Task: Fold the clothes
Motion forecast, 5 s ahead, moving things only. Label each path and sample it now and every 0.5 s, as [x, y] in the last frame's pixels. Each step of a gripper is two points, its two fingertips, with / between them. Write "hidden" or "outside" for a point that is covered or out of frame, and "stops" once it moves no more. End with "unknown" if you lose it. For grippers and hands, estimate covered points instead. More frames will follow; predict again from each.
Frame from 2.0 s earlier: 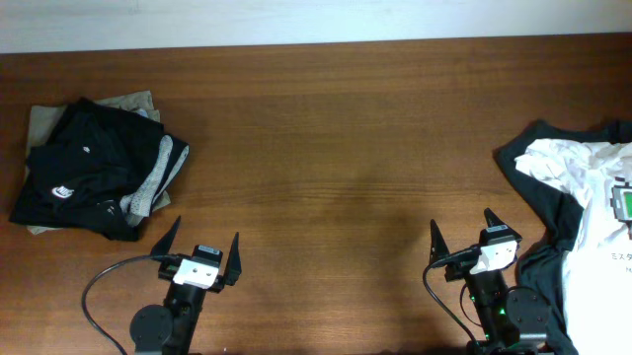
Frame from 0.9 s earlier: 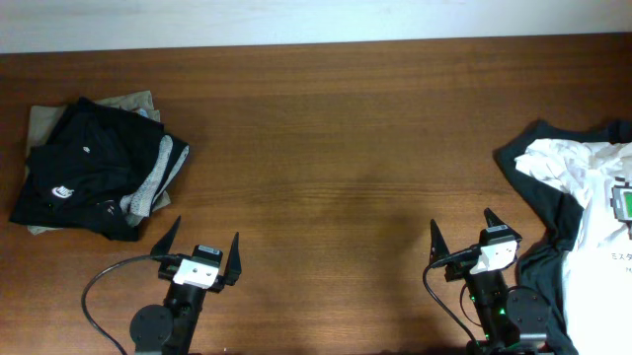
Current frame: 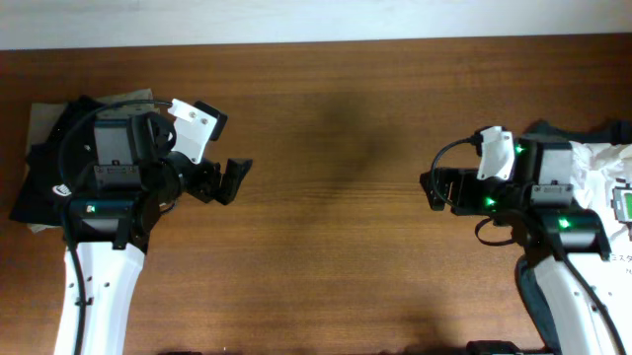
white robot-print T-shirt: [596, 242] [596, 242] [596, 242] [596, 242] [588, 241] [546, 240] [504, 239] [467, 235] [439, 225] [412, 217] [398, 217]
dark Nike T-shirt: [568, 227] [568, 227] [568, 227] [568, 227] [568, 227] hidden hidden hidden hidden [558, 213] [566, 217]
robot's left gripper: [200, 139]/[247, 163] [231, 164]/[275, 191] [231, 167]/[275, 193] [231, 167]/[275, 193] [231, 167]/[275, 193] [230, 161]/[275, 188] [212, 131]/[264, 161] [317, 148]/[350, 178] [334, 177]/[334, 177] [230, 128]/[230, 128] [201, 109]/[230, 118]
robot's right gripper: [423, 176]/[467, 176] [509, 142]/[543, 165] [506, 156]/[544, 179] [505, 159]/[543, 182] [522, 166]/[547, 184] [586, 108]/[586, 108] [322, 158]/[350, 145] [519, 117]/[560, 136] [534, 117]/[581, 142] [527, 152]/[561, 173] [560, 204]/[560, 204]

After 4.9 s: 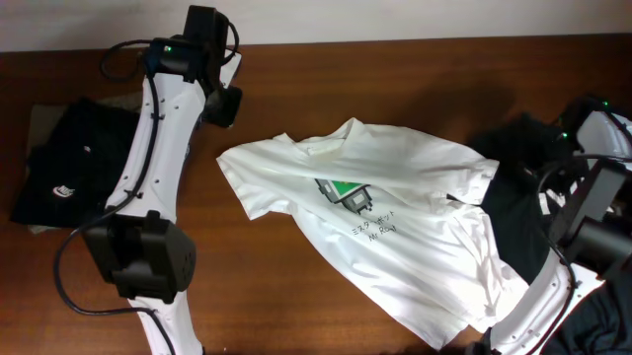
white robot-print T-shirt: [398, 217] [398, 217] [378, 195] [358, 173] [351, 162] [363, 160] [370, 163] [371, 169] [370, 174] [366, 177] [362, 184]
dark Nike T-shirt: [558, 215] [596, 227] stops
robot's left gripper: [202, 110]/[225, 117] [229, 97]/[265, 110] [352, 117]/[366, 135] [227, 59]/[242, 64] [181, 15]/[228, 31] [175, 39]/[223, 57] [229, 199]/[259, 202] [249, 207]/[249, 207] [236, 251]/[236, 251] [263, 269]/[263, 269] [238, 206]/[267, 209]
robot's right gripper: [524, 190]/[524, 190] [624, 125]/outside [509, 79]/[531, 92] [501, 124]/[529, 138] [456, 162]/[463, 164] [514, 123]/[553, 145] [460, 212]/[495, 236] [448, 232]/[482, 257] [466, 293]/[470, 296] [475, 280]/[494, 300] [528, 244]/[560, 282]

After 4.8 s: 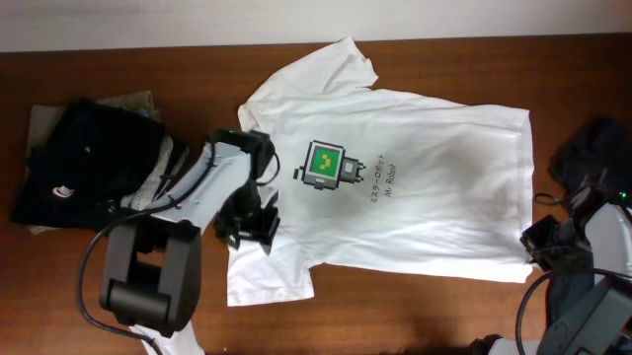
white robot-print T-shirt: [371, 181] [344, 189] [329, 192] [321, 193] [313, 194] [318, 196] [326, 201] [335, 203] [339, 204] [340, 204] [347, 204]
robot's left gripper: [240, 252]/[268, 256] [221, 190]/[233, 191] [182, 210]/[202, 207] [150, 195]/[188, 189] [148, 196]/[190, 188] [147, 195]/[191, 188] [150, 188]/[196, 182] [150, 185]/[197, 179] [214, 173]/[215, 173] [225, 157]/[225, 157] [224, 157]/[224, 157]
robot's right gripper: [531, 262]/[532, 263] [524, 245]/[552, 281] [458, 257]/[482, 277] [473, 208]/[493, 219] [449, 219]/[465, 227] [472, 236]/[473, 236] [481, 183]/[497, 195] [489, 183]/[489, 183] [507, 192]/[509, 193] [499, 189]/[516, 198] [509, 197]/[509, 197]

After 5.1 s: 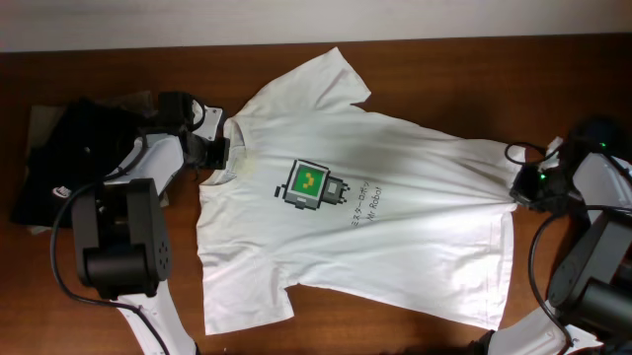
white robot-print T-shirt: [349, 204] [340, 202] [331, 200] [339, 201] [347, 202] [352, 201] [353, 198] stops
robot's left gripper: [224, 157]/[224, 157] [242, 120]/[242, 120] [208, 116]/[208, 116] [174, 54]/[183, 55] [182, 207]/[191, 206] [223, 298]/[238, 293] [227, 308]/[255, 295] [233, 277]/[233, 277] [229, 262]/[229, 262] stops
robot's right gripper: [518, 200]/[518, 200] [516, 149]/[534, 165] [470, 182]/[497, 195] [498, 270]/[498, 270] [474, 213]/[486, 223] [471, 209]/[488, 221] [472, 209]/[489, 221] [495, 218]/[512, 234] [484, 294]/[506, 324] [485, 300]/[502, 327] [487, 305]/[488, 305]

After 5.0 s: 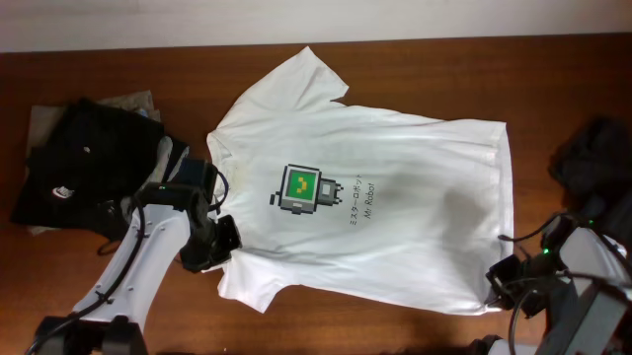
white robot-print T-shirt: [355, 194] [350, 164] [348, 162] [346, 170] [344, 177] [343, 185] stops
robot's left gripper: [229, 261]/[229, 261] [217, 218]/[217, 218] [200, 196]/[228, 186] [197, 228]/[197, 228] [167, 194]/[188, 185] [276, 76]/[300, 85] [294, 105]/[294, 105] [276, 111]/[276, 111] stops
robot's right gripper: [487, 305]/[488, 305] [514, 230]/[514, 230] [488, 199]/[507, 222] [490, 244]/[490, 244] [505, 205]/[524, 222] [504, 172]/[524, 189] [506, 170]/[525, 187] [469, 152]/[487, 162] [473, 168]/[487, 177] [474, 169]/[484, 175] [479, 162]/[494, 170]

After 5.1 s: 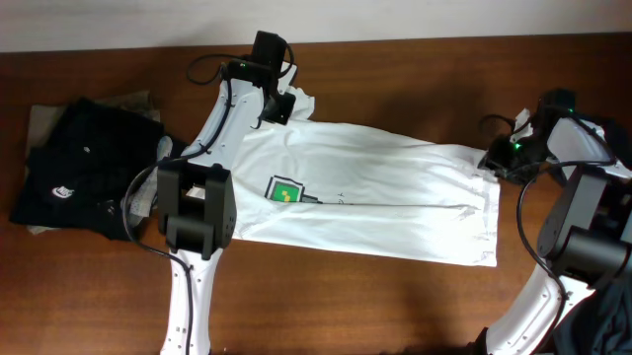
white robot-print T-shirt: [346, 187] [346, 187] [346, 187] [346, 193] [346, 204] [344, 201] [340, 195] [348, 204] [347, 204] [344, 204] [339, 205]
robot's left gripper: [276, 112]/[276, 112] [276, 112]/[276, 112] [276, 112]/[276, 112] [255, 118]/[255, 118] [249, 117]/[277, 124] [259, 104]/[259, 104] [243, 123]/[243, 123] [229, 153]/[255, 158] [256, 178]/[256, 178] [251, 173]/[256, 175] [232, 199]/[233, 200]
robot's right gripper: [479, 166]/[495, 174] [482, 168]/[496, 176] [476, 163]/[476, 163] [496, 165]/[496, 165] [492, 187]/[492, 187] [493, 182]/[493, 182] [493, 183]/[493, 183] stops

